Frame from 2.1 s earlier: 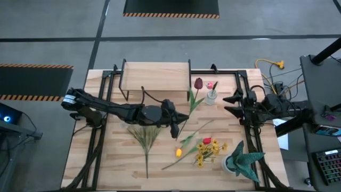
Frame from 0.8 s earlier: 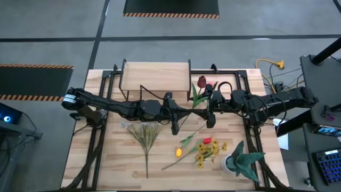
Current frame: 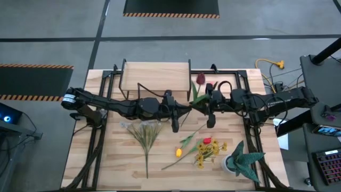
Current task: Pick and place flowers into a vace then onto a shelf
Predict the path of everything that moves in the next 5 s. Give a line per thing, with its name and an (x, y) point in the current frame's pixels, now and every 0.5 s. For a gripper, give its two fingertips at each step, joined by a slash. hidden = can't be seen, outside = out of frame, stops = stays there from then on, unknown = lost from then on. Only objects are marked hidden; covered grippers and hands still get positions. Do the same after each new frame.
dark red tulip: (196, 98) (201, 91) (220, 75) (231, 77) (234, 72) (231, 73) (229, 73) (226, 75) (223, 77) (220, 79) (218, 83)
robot's left gripper: (191, 107)/(191, 107) (190, 106)/(191, 111) (183, 109)/(184, 116) (178, 108)/(180, 115) (178, 108)/(180, 115) (172, 108)/(173, 115) (149, 106)/(149, 112) (139, 107)/(138, 113) (137, 106)/(137, 111) stops
robot's right gripper: (190, 104)/(190, 103) (193, 95)/(193, 95) (214, 79)/(214, 79) (227, 80)/(227, 80) (229, 75)/(229, 75) (225, 76)/(226, 76) (225, 76)/(225, 76) (224, 76)/(224, 76) (221, 78)/(221, 77) (217, 80)/(217, 80) (215, 81)/(217, 80)

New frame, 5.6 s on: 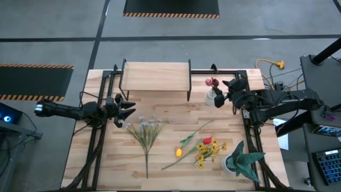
yellow tulip: (190, 139) (190, 139) (190, 139) (190, 139) (190, 139) (190, 139) (190, 139) (190, 139) (190, 139) (190, 137) (189, 129)
robot's right gripper: (213, 88)/(222, 82) (218, 93)/(225, 85) (213, 119)/(213, 108) (202, 132)/(199, 120) (193, 139)/(189, 128) (189, 145)/(184, 135) (186, 148)/(181, 137) (185, 149)/(179, 139) (186, 150)/(180, 140) (186, 145)/(184, 141) (184, 134)/(184, 134)

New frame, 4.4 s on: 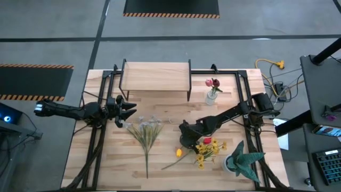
yellow tulip: (190, 139) (189, 131) (199, 114) (212, 96) (225, 78) (225, 71) (222, 67) (221, 66) (214, 70) (217, 68) (223, 64)
robot's right gripper: (187, 146)/(183, 140) (185, 138)/(185, 138) (188, 114)/(188, 114) (211, 79)/(211, 79) (224, 67)/(224, 67) (228, 62)/(228, 62) (221, 60)/(221, 60) (219, 58)/(219, 58) (211, 63)/(211, 63) (216, 59)/(216, 59) (220, 55)/(220, 55)

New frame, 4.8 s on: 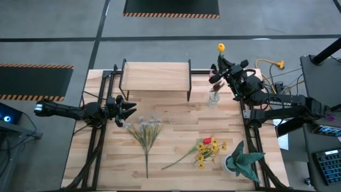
dark red tulip: (216, 91) (214, 93) (214, 93) (214, 93) (214, 93) (215, 93) (215, 94) (218, 95) (223, 95) stops
yellow tulip: (221, 65) (226, 62) (226, 65) (225, 67) (223, 69) (220, 73) (217, 77) (215, 78) stops
robot's right gripper: (219, 56)/(219, 56) (225, 53)/(225, 53) (224, 58)/(224, 58) (221, 62)/(221, 62) (223, 61)/(223, 61) (218, 66)/(218, 66) (216, 70)/(218, 69) (215, 71)/(223, 67) (221, 70)/(229, 66) (218, 86)/(220, 79) (218, 99)/(217, 92)

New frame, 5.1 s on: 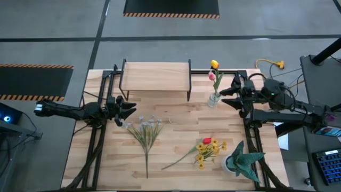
robot's left gripper: (137, 105)/(137, 109) (137, 104)/(137, 108) (136, 103)/(137, 107) (135, 94)/(135, 98) (149, 97)/(151, 100) (150, 114)/(154, 116) (149, 141)/(154, 142) (144, 150)/(150, 150) (143, 151)/(149, 151) (145, 151)/(150, 152) (149, 152)/(149, 152)
robot's right gripper: (221, 99)/(220, 93) (228, 104)/(228, 102) (223, 105)/(223, 105) (221, 104)/(221, 104) stops

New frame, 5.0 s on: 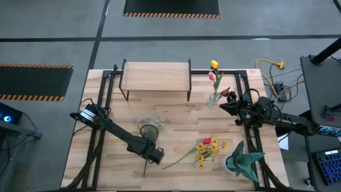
pale blue flower bunch: (150, 137) (158, 130) (171, 128) (184, 126) (196, 128) (198, 133) (198, 132) (200, 137) (201, 141) (201, 142) (201, 144)
robot's left gripper: (148, 152)/(149, 152) (155, 144)/(155, 145) (172, 128)/(172, 128) (189, 136)/(189, 136) (195, 143)/(195, 143) (198, 145)/(198, 145) (199, 145)/(199, 145) (200, 146)/(200, 146) (199, 150)/(199, 150) (198, 149)/(198, 151) (198, 144)/(199, 155)

